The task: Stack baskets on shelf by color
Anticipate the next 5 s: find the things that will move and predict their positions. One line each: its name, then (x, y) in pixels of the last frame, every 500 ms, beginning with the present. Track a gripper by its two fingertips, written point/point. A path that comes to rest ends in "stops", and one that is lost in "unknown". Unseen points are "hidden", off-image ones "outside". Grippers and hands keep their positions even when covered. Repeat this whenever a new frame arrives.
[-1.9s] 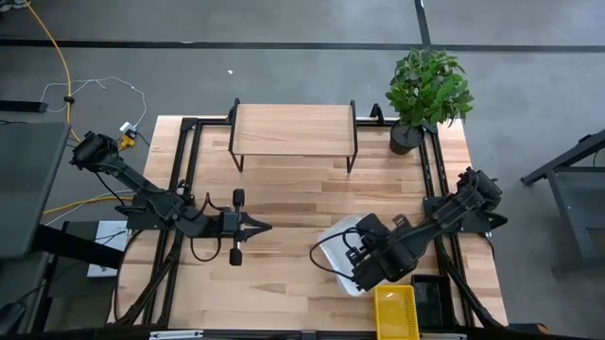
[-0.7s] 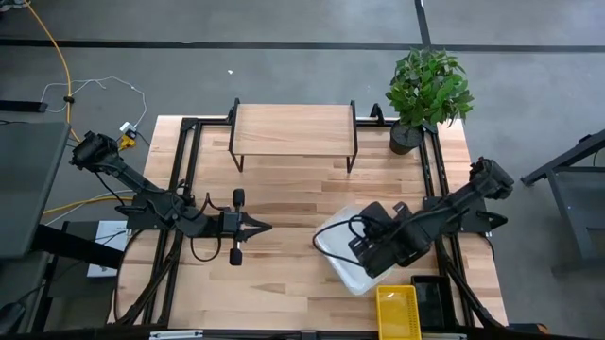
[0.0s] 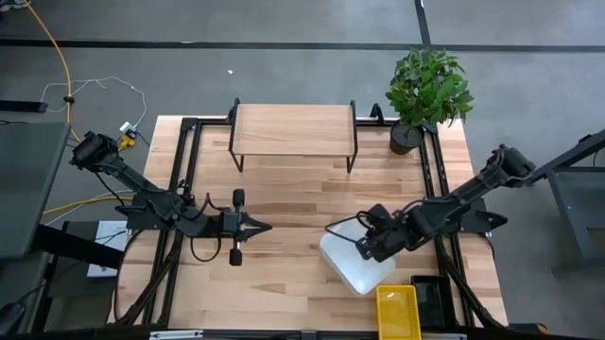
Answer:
white plastic basket: (357, 255) (356, 251) (355, 251) (355, 251) (357, 250) (364, 247) (374, 243) stops
robot's left gripper: (273, 227)/(273, 228) (273, 227)/(273, 227) (273, 227)/(273, 227) (273, 227)/(273, 227) (273, 227)/(273, 227) (273, 227)/(273, 227) (273, 227)/(273, 227) (273, 227)/(273, 227) (273, 225)/(273, 225) (276, 203)/(276, 203) (261, 194)/(261, 194)
robot's right gripper: (365, 234)/(365, 234) (360, 232)/(365, 227) (328, 261)/(329, 252) (318, 275)/(318, 274) (316, 255)/(316, 255) (326, 232)/(326, 232) (345, 219)/(345, 219) (359, 213)/(359, 213) (360, 197)/(360, 197) (361, 186)/(361, 186) (362, 186)/(362, 186)

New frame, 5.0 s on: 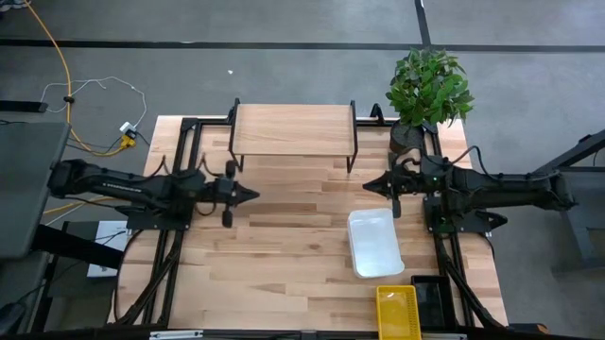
robot's left gripper: (261, 194)/(261, 194) (246, 194)/(246, 194) stops
robot's right gripper: (362, 186)/(362, 186) (369, 186)/(369, 186) (390, 183)/(390, 183) (381, 193)/(381, 193) (379, 198)/(379, 198) stops

